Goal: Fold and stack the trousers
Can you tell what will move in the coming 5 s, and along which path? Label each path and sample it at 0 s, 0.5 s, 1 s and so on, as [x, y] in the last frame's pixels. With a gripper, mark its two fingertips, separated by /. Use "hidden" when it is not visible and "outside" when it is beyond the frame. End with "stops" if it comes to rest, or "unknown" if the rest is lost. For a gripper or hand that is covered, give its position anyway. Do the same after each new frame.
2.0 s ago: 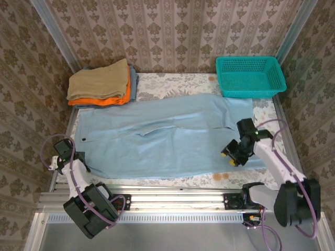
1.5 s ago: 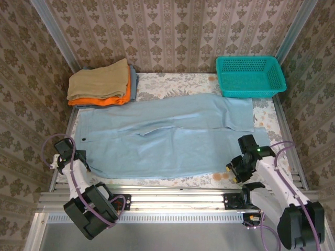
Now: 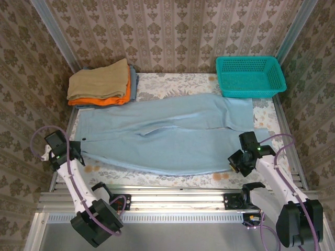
robot's left gripper: [74, 151]/[74, 151] [72, 152]/[72, 152] [73, 154]/[73, 154] [72, 155]/[72, 155] [73, 154]/[73, 153] [74, 152]/[74, 152] [74, 152]/[74, 152] [74, 152]/[74, 151] [74, 152]/[74, 151] [71, 149]/[71, 148] [66, 143]/[66, 143]
robot's right gripper: [233, 166]/[233, 167] [239, 130]/[239, 130] [246, 125]/[246, 125] [262, 125]/[262, 125] [258, 122]/[259, 125] [244, 151]/[249, 159] [236, 171]/[242, 179] [229, 170]/[235, 177] [228, 175]/[229, 176] [233, 168]/[233, 168] [244, 142]/[245, 143]

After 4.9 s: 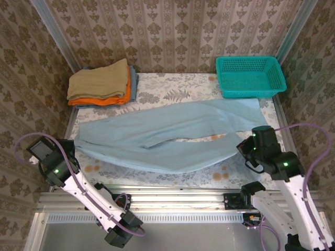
light blue trousers: [175, 136] [171, 132] [166, 127] [162, 124] [165, 124] [165, 125] [165, 125] [168, 127] [171, 131] stops
robot's left gripper: [68, 145]/[68, 144] [62, 136]/[62, 136] [61, 121]/[61, 120] [66, 111]/[66, 111] [73, 112]/[73, 112] [65, 123]/[71, 106] [102, 133]/[113, 120] [104, 149]/[113, 135] [95, 156]/[102, 141] [106, 145]/[117, 133] [110, 147]/[121, 135]
robot's right gripper: [241, 146]/[241, 147] [243, 130]/[243, 131] [231, 106]/[232, 106] [221, 96]/[222, 96] [218, 97]/[219, 98] [219, 92]/[224, 95] [204, 110]/[209, 113] [197, 130]/[202, 132] [205, 134]/[211, 137] [252, 132]/[257, 137] [254, 131]/[254, 131]

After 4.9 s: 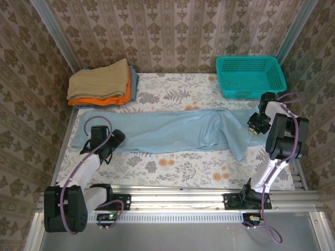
robot's left gripper: [110, 147]/[120, 136] [110, 147]/[121, 135] [111, 146]/[121, 135] [110, 145]/[121, 134] [112, 147]/[123, 136] [113, 147]/[123, 136] [112, 147]/[123, 136] [112, 148]/[123, 137] [116, 136]/[128, 126] [120, 134]/[130, 124] [104, 135]/[110, 123]
robot's right gripper: [253, 130]/[255, 131] [261, 119]/[262, 119] [263, 100]/[268, 104] [259, 124]/[266, 132] [255, 135]/[259, 148] [256, 137]/[256, 138] [265, 136]/[265, 136] [266, 136]/[267, 145] [236, 113]/[243, 121] [200, 123]/[200, 123] [193, 122]/[202, 127]

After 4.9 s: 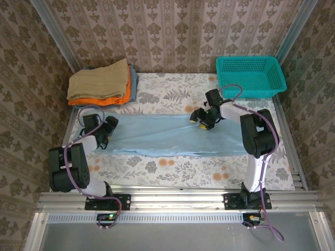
light blue trousers: [170, 134] [157, 139] [155, 139] [155, 139] [150, 136] [149, 136] [152, 136] [165, 138] [163, 138] [160, 138] [154, 138]
robot's left gripper: [109, 134]/[115, 122] [96, 136]/[104, 123] [139, 133]/[153, 127] [138, 142]/[151, 135] [124, 134]/[136, 127] [124, 130]/[136, 123] [119, 129]/[132, 121] [119, 133]/[132, 126] [124, 137]/[137, 131] [123, 138]/[136, 132] [122, 140]/[136, 134]
robot's right gripper: [193, 121]/[201, 125] [202, 122]/[211, 126] [216, 143]/[224, 147] [241, 151]/[247, 159] [228, 121]/[239, 127] [233, 130]/[245, 135] [239, 133]/[239, 133] [266, 123]/[266, 123] [239, 118]/[240, 118] [196, 123]/[196, 123] [176, 125]/[177, 125]

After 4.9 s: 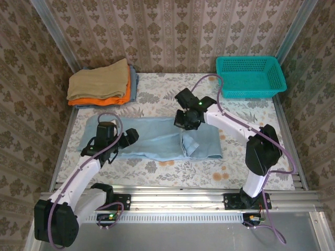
light blue trousers: [154, 138] [152, 138] [149, 138] stops
robot's left gripper: [122, 140]/[136, 134] [123, 142]/[136, 135] [123, 143]/[136, 136] [128, 142]/[142, 137] [146, 126]/[154, 125] [154, 126]/[154, 126] [147, 128]/[154, 128] [152, 127]/[152, 127] [153, 121]/[153, 121] [150, 117]/[150, 117] [136, 124]/[150, 127]
robot's right gripper: [180, 125]/[180, 126] [165, 127]/[165, 127] [150, 126]/[157, 130] [163, 119]/[171, 124] [197, 130]/[205, 135] [204, 127]/[212, 132] [204, 127]/[212, 132] [204, 126]/[212, 132] [205, 127]/[212, 132] [205, 128]/[212, 133] [204, 135]/[213, 140]

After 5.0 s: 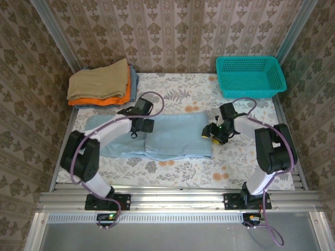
light blue trousers: [148, 136] [148, 136] [172, 135] [170, 135] [168, 135] [163, 136] [152, 140] [159, 139] [181, 135] [198, 130] [193, 130]
robot's left gripper: [134, 123]/[148, 126] [105, 138]/[123, 133] [95, 142]/[112, 133] [112, 143]/[125, 136] [127, 155]/[140, 150] [105, 158]/[120, 146] [110, 166]/[124, 156] [108, 159]/[123, 149] [117, 156]/[131, 149] [148, 152]/[160, 149] [144, 150]/[160, 147]
robot's right gripper: [204, 136]/[213, 140] [208, 137]/[208, 137] [232, 129]/[232, 129] [235, 119]/[235, 119] [205, 105]/[206, 105] [166, 121]/[166, 121] [141, 125]/[142, 125] [178, 115]/[179, 115] [229, 109]/[230, 109] [240, 93]/[240, 94] [202, 100]/[202, 100]

